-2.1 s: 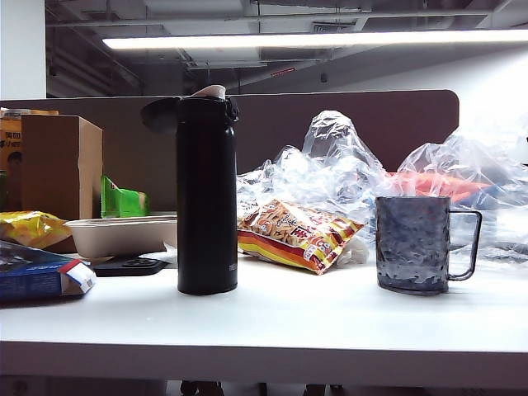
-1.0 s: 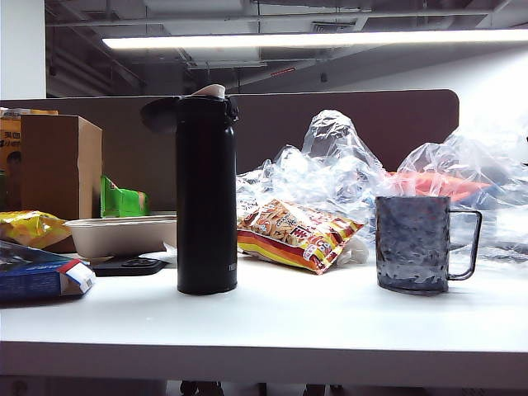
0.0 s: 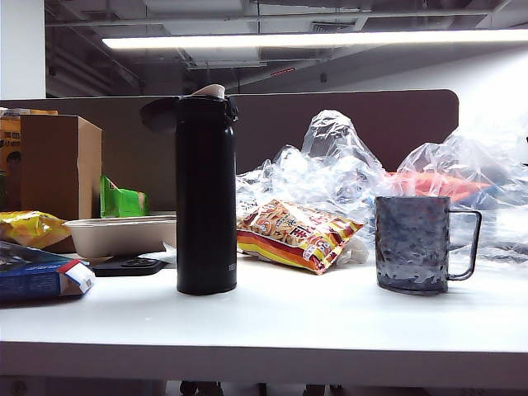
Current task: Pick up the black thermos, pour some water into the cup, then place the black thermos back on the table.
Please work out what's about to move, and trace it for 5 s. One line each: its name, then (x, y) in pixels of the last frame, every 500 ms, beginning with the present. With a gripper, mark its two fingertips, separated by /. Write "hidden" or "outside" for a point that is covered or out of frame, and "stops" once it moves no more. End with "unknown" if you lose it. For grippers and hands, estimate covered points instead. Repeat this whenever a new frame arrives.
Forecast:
black thermos: (205, 191) (205, 191) (205, 191) (205, 191) (205, 191) (205, 191) (208, 189) (225, 165) (260, 120) (300, 154) (324, 149)
robot's left gripper: outside (86, 40)/(136, 8) (129, 160)/(180, 148) (162, 190)/(212, 183) (180, 187)/(229, 182) (197, 180)/(244, 168) (208, 178)/(242, 171) (229, 152)/(261, 148) (285, 96)/(305, 123) (313, 133)/(321, 168) (343, 133)/(342, 173)
robot's right gripper: outside outside outside/(381, 32) outside/(384, 39) outside/(384, 40) (333, 18)/(389, 58) (333, 18)/(389, 58) (389, 61)/(390, 61) (456, 86)/(460, 87) (477, 98)/(480, 99) (477, 105)/(480, 105)

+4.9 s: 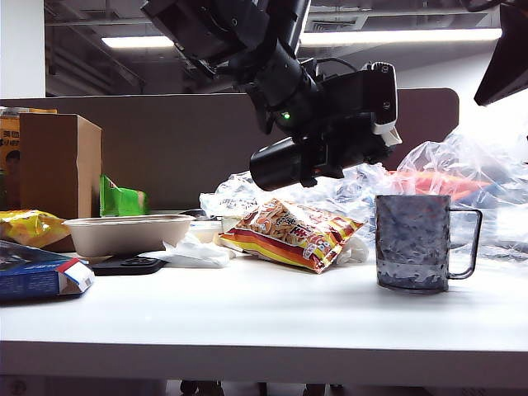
black thermos: (323, 149) (324, 149) (326, 143) (333, 119) (333, 117) (334, 117) (334, 117) (335, 115) (338, 116) (336, 128) (351, 138)
robot's left gripper: (344, 132)/(343, 172) (342, 133)/(341, 173) (349, 132)/(342, 173) (354, 101)/(346, 144) (358, 103)/(342, 145) (360, 103)/(341, 145) (361, 102)/(340, 143) (361, 97)/(340, 138) (368, 100)/(348, 142) (347, 110)/(363, 145) (352, 120)/(386, 136)
robot's right gripper: (477, 104)/(480, 104) (476, 103)/(479, 104) (476, 103)/(479, 103) (481, 117)/(484, 117) (481, 122)/(484, 123) (485, 128)/(488, 128) (485, 128)/(488, 129) (485, 128)/(488, 129) (485, 128)/(488, 129) (485, 128)/(488, 128) (479, 102)/(482, 102)

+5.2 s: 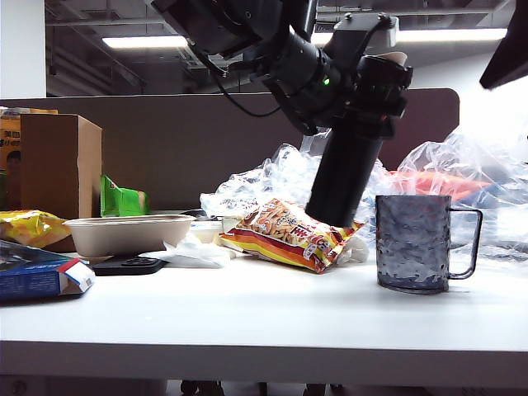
black thermos: (357, 140) (332, 121) (258, 89) (208, 111) (172, 154) (187, 186) (196, 191) (202, 191) (207, 191) stops
robot's left gripper: (353, 124)/(392, 132) (336, 99)/(378, 96) (241, 92)/(280, 82) (208, 120)/(248, 113) (172, 143)/(211, 138) (185, 176)/(223, 171) (192, 179)/(229, 171) (189, 189)/(239, 179) (192, 203)/(241, 188) (136, 191)/(174, 165) (45, 11)/(46, 8)
robot's right gripper: (483, 84)/(486, 85) (490, 58)/(493, 59) (470, 47)/(473, 49) (378, 89)/(380, 90) (326, 113)/(329, 114) (325, 108)/(328, 109) (325, 108)/(328, 109) (325, 108)/(328, 109) (340, 99)/(343, 101) (419, 52)/(422, 55) (471, 56)/(474, 59)

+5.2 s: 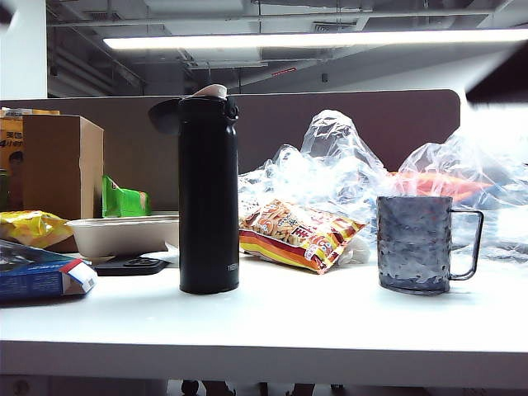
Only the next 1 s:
robot's left gripper: outside/(1, 24) (11, 164)/(13, 162) (9, 165)/(10, 163)
robot's right gripper: (474, 104)/(476, 106) (495, 217)/(498, 219) (498, 205)/(504, 208)

